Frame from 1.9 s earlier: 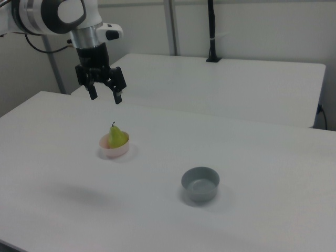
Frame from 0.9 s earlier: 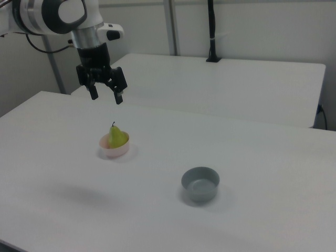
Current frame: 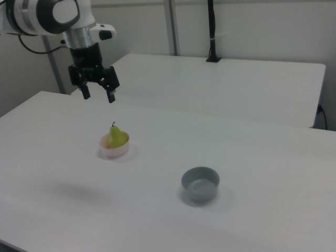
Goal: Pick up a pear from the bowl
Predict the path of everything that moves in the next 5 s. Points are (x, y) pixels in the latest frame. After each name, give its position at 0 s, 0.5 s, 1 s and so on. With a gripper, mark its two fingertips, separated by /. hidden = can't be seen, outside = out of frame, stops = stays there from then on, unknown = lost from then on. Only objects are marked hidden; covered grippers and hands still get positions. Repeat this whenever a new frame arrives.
green pear: (117, 138) (117, 138) (117, 138) (117, 138) (117, 138) (117, 138) (117, 138) (117, 138) (117, 138) (116, 136) (114, 127)
gripper: (113, 102)/(90, 99) (90, 100)/(66, 99) (97, 108)/(75, 106) (109, 118)/(88, 116) (120, 129)/(100, 128) (124, 136)/(104, 135) (124, 141)/(107, 140) (123, 141)/(108, 141) (123, 141)/(108, 141) (123, 140)/(108, 139) (121, 132)/(105, 131)

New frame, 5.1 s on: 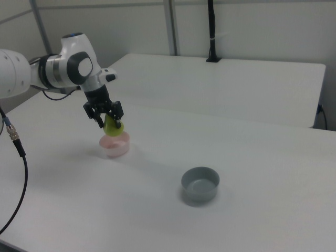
green pear: (113, 125) (111, 114) (119, 112) (139, 119) (158, 125) (170, 133) (172, 140) (174, 148) stops
gripper: (119, 128)/(104, 128) (113, 112)/(97, 112) (128, 113)/(111, 113) (162, 116)/(144, 115) (175, 123)/(157, 123) (178, 140)/(161, 140) (181, 148)/(164, 148) (181, 150)/(164, 149) (182, 149)/(161, 148) (182, 139)/(160, 138) (155, 116)/(133, 115)

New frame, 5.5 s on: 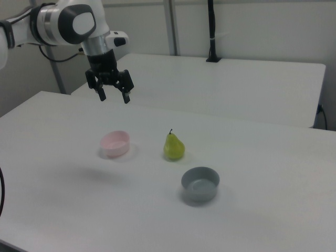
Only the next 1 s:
gripper: (128, 103)/(106, 101) (121, 99)/(99, 97) (127, 95)/(104, 92)

